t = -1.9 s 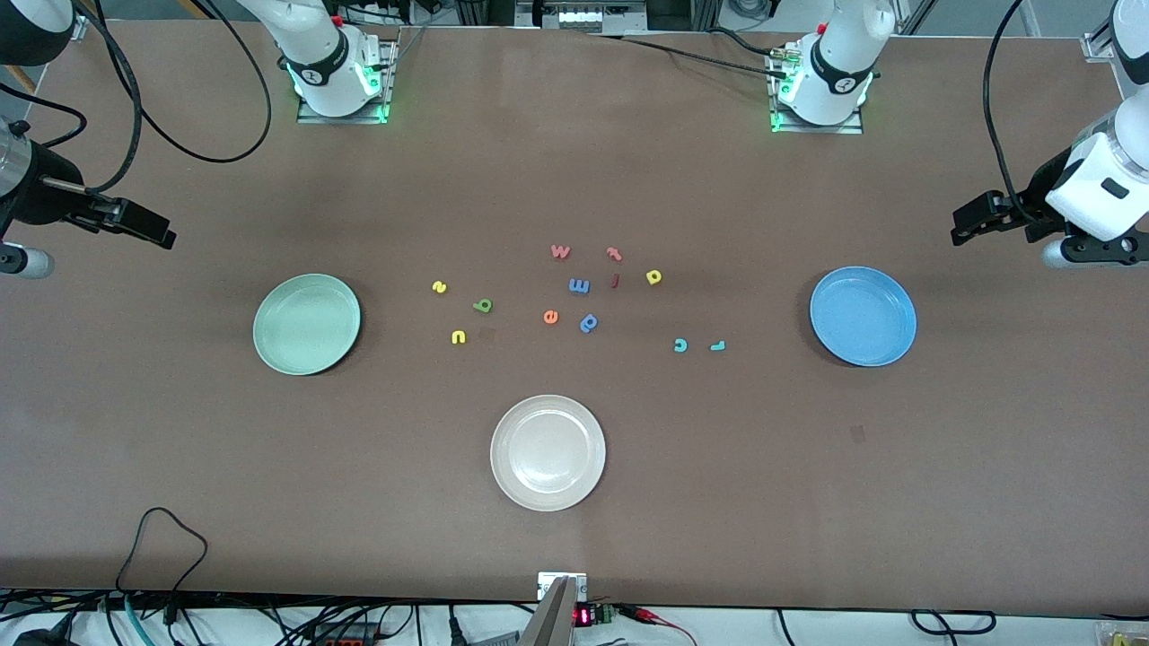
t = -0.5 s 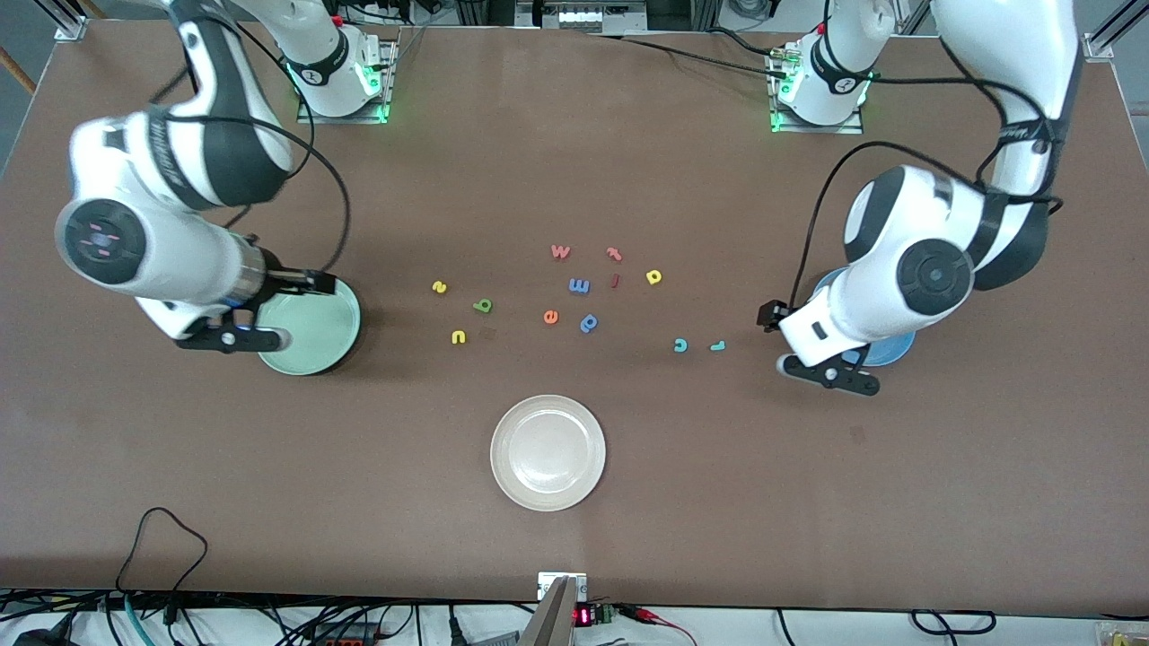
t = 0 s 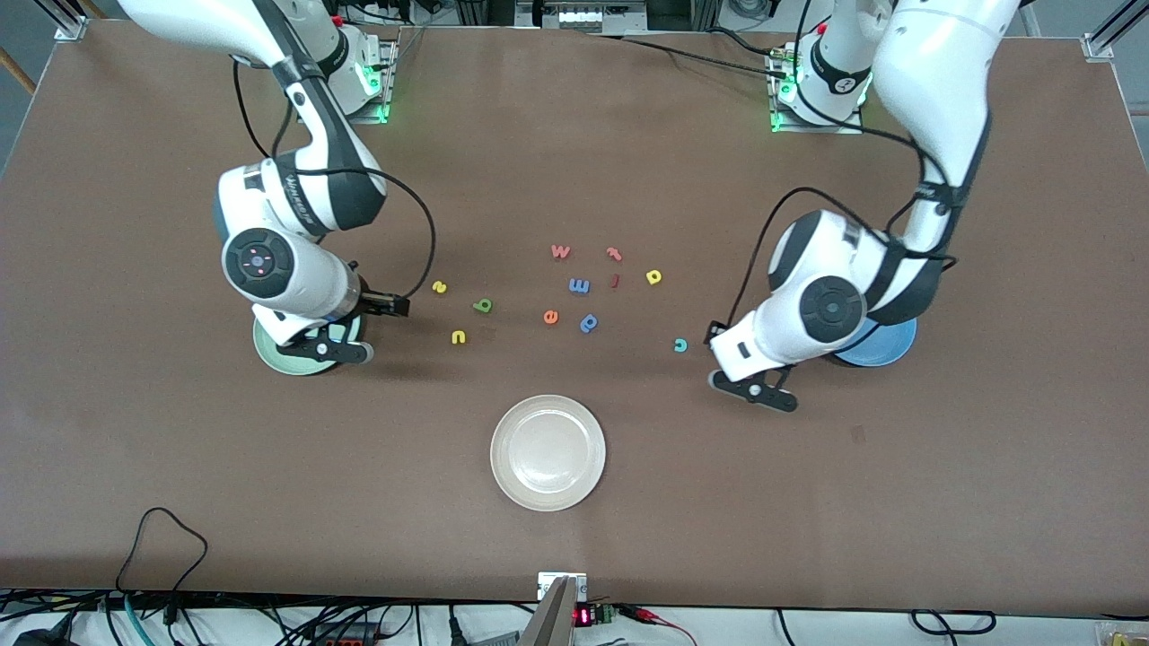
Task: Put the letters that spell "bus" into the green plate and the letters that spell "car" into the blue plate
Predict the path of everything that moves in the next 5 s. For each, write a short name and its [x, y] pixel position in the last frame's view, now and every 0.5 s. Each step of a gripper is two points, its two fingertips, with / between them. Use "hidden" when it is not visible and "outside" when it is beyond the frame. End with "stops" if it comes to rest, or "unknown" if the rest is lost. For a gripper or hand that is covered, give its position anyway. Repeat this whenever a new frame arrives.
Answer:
robot's left gripper: [717, 347]/[753, 359] [685, 349]/[711, 356] [678, 346]/[704, 351] [678, 345]/[703, 350] [674, 343]/[699, 347] [668, 341]/[692, 344] [675, 343]/[687, 345] [695, 356]/[707, 357] [813, 333]/[826, 332] [851, 316]/[862, 315] [840, 314]/[852, 313]
robot's right gripper: [343, 304]/[395, 311] [391, 332]/[440, 338] [426, 343]/[473, 341] [434, 343]/[478, 338] [442, 342]/[475, 338] [439, 334]/[471, 332] [440, 334]/[471, 332] [442, 339]/[473, 336] [443, 339]/[473, 336] [447, 339]/[470, 337] [454, 339]/[467, 337]

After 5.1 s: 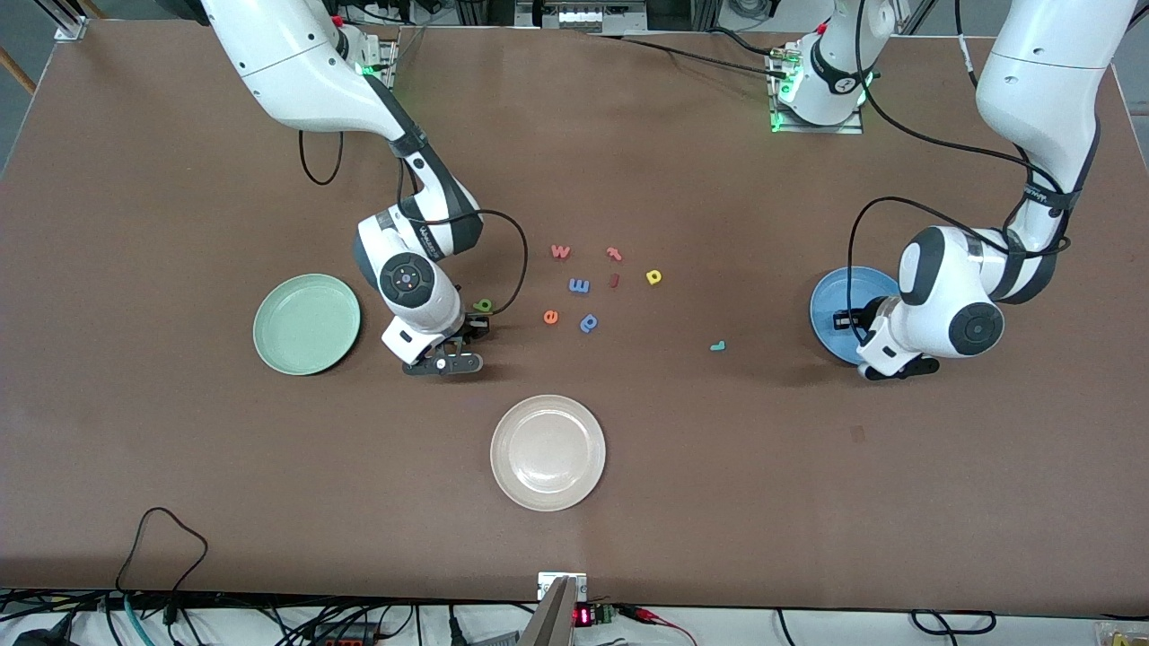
robot's left gripper: [841, 315]/[854, 314] [849, 325]/[894, 319] [774, 331]/[811, 335] [722, 346]/[751, 352] [701, 339]/[729, 348] [706, 341]/[732, 352] [707, 344]/[729, 353] [717, 349]/[725, 352] [749, 358]/[756, 361] [883, 339]/[891, 342] [873, 313]/[885, 316]
robot's right gripper: [453, 339]/[466, 338] [380, 340]/[394, 341] [309, 331]/[322, 331] [297, 326]/[326, 326] [344, 307]/[392, 297] [385, 294]/[430, 280] [399, 289]/[443, 279] [405, 294]/[447, 277] [420, 290]/[452, 274] stops

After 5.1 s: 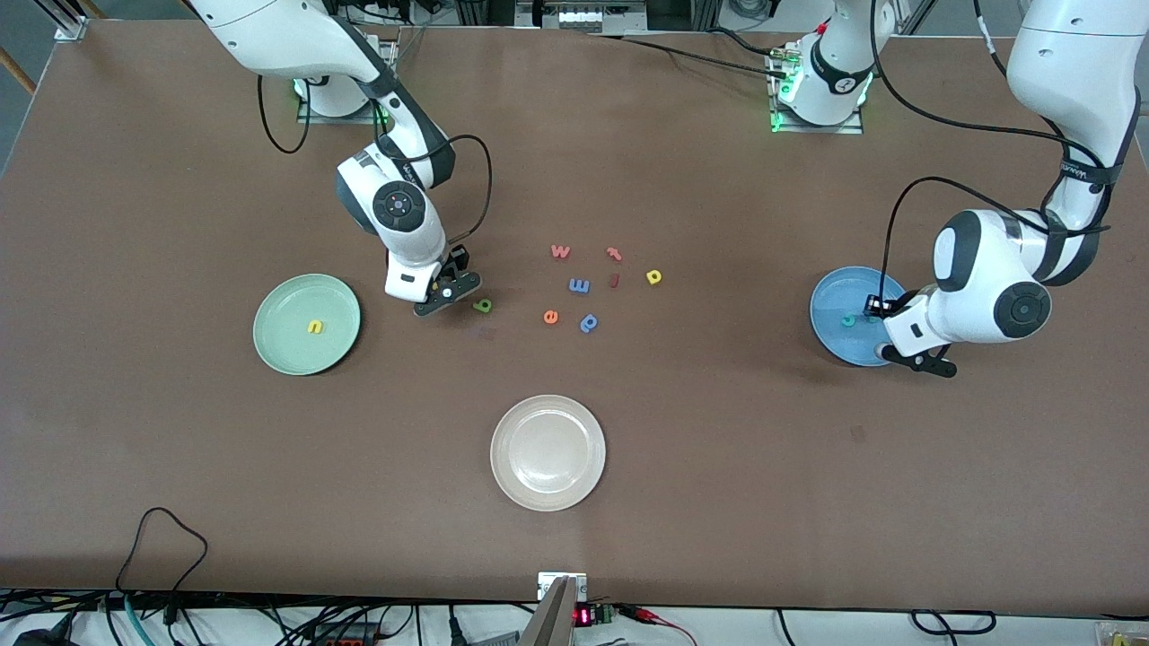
robot's left gripper: [869, 311]/[887, 316] [828, 312]/[857, 322] [716, 282]/[744, 286] [650, 273]/[676, 270] [647, 275]/[670, 268] [647, 277]/[670, 270] [646, 281]/[668, 274] [649, 278]/[661, 273] [660, 288]/[672, 284] [769, 313]/[782, 309] [840, 320]/[853, 318]
robot's right gripper: [427, 292]/[450, 279] [429, 294]/[452, 281] [431, 294]/[450, 284] [436, 292]/[445, 287] [375, 316]/[386, 312] [293, 321]/[305, 318] [290, 329]/[333, 318] [368, 312]/[418, 312] [444, 312]/[487, 319] [458, 315]/[489, 319] [466, 309]/[496, 312]

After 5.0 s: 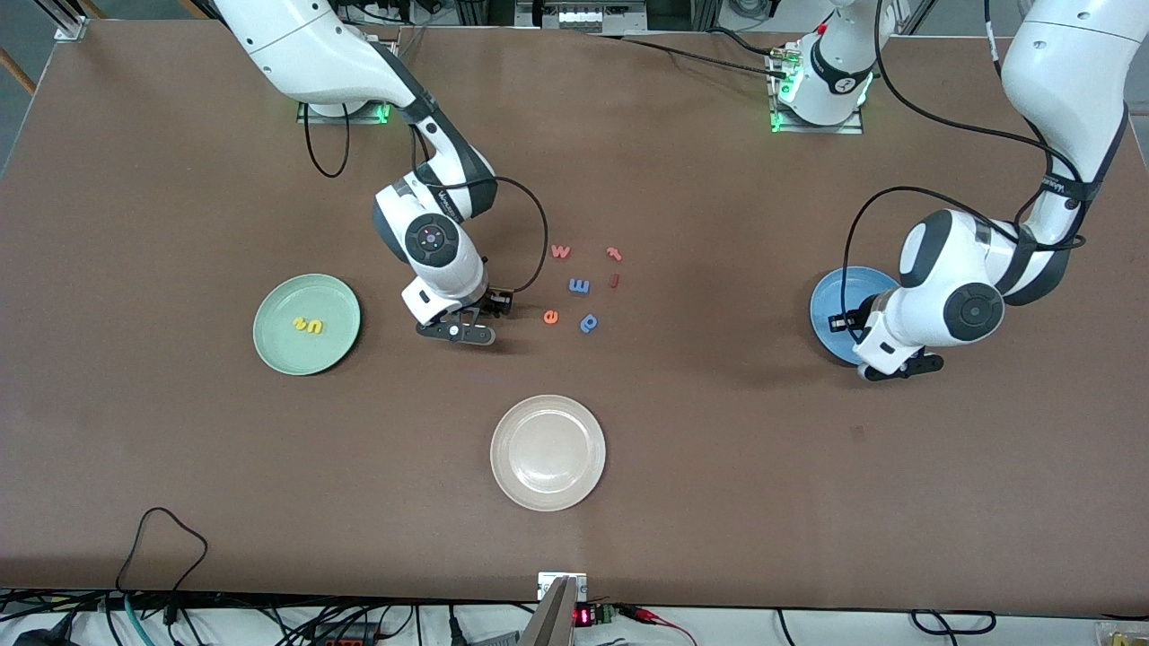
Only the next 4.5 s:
robot's left gripper: [838, 320]/[852, 318] [853, 305]/[866, 304] [847, 298]/[873, 298] [862, 318]/[912, 318] [917, 359]/[975, 357] [942, 377]/[1007, 376] [991, 324]/[1061, 318] [981, 276]/[1050, 271] [964, 253]/[1031, 249] [966, 247]/[1032, 243]
robot's right gripper: [465, 309]/[496, 313] [469, 305]/[499, 308] [473, 304]/[491, 306] [448, 310]/[466, 312] [314, 316]/[334, 318] [294, 313]/[328, 316] [230, 305]/[285, 311] [96, 243]/[167, 247] [84, 226]/[155, 230] [90, 225]/[161, 228]

